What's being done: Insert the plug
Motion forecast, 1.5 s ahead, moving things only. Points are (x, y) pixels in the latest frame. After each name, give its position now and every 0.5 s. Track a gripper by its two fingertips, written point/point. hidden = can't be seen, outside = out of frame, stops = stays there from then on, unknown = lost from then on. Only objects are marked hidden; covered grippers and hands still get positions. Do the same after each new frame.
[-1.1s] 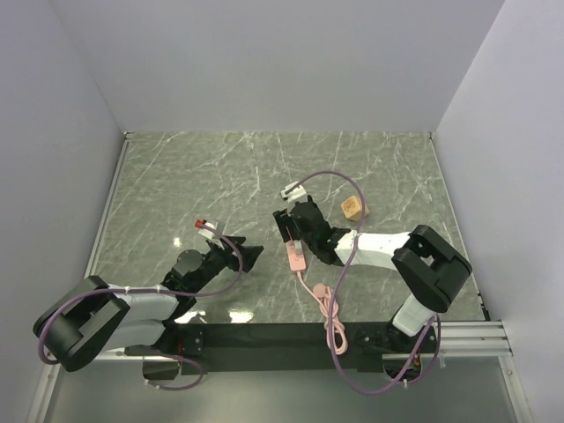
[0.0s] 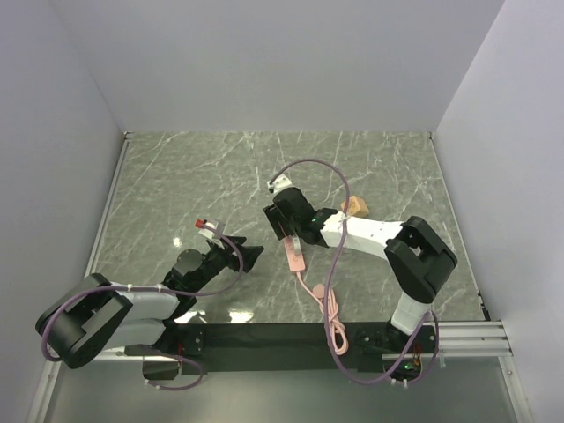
robot's left gripper: (246, 238)/(262, 246) (245, 236)/(262, 244) (243, 236)/(260, 244) (231, 222)/(252, 227)
robot's right gripper: (278, 227)/(296, 216) (278, 229)/(296, 218) (277, 229)/(296, 220) (288, 195)/(316, 185)

